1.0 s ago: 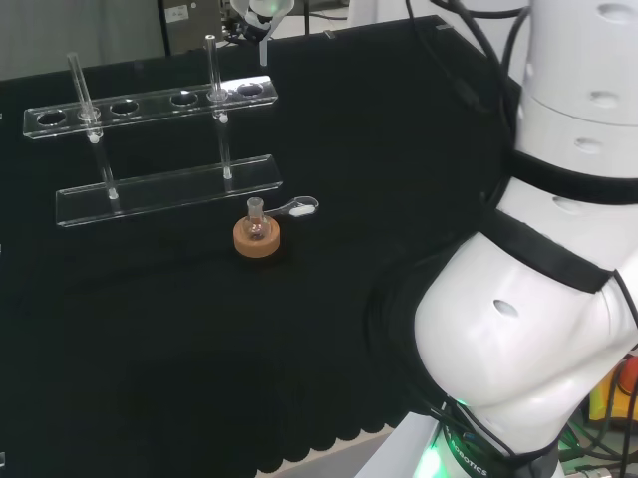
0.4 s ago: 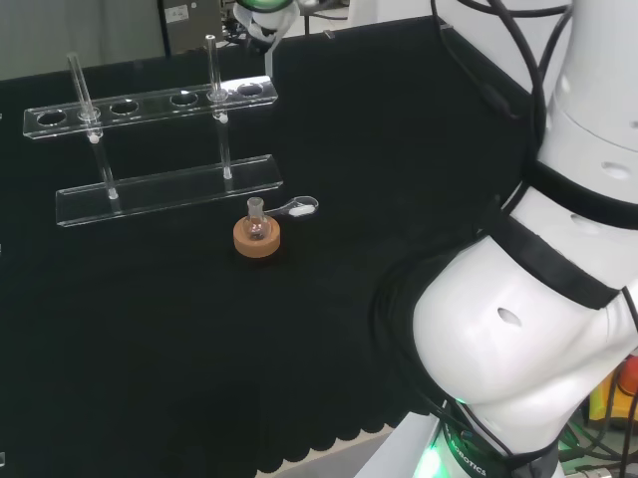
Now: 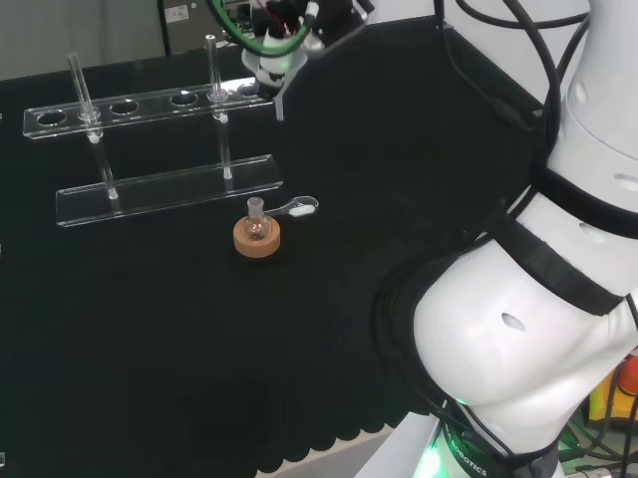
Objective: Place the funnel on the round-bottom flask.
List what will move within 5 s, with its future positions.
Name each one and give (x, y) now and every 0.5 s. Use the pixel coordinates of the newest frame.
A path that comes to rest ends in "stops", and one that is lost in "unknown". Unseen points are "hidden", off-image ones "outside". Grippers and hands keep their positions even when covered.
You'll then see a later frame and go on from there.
translucent plastic funnel: (275, 75) (269, 101) (260, 119) (260, 126) (250, 142) (247, 150) (247, 156) (246, 161) (248, 165) (249, 168) (249, 172)
robot's hand: (266, 61) (260, 90) (252, 113) (252, 115) (240, 136) (237, 142) (236, 149) (236, 152) (238, 155) stops

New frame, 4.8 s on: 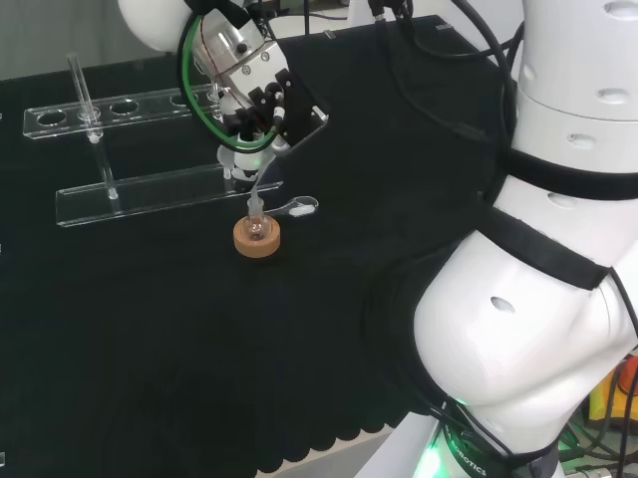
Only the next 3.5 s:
translucent plastic funnel: (249, 170) (249, 173) (248, 176) (250, 180) (253, 184) stops
robot's hand: (239, 159) (238, 162) (239, 166) (239, 168) (245, 174) (244, 172) (241, 171) (242, 158)

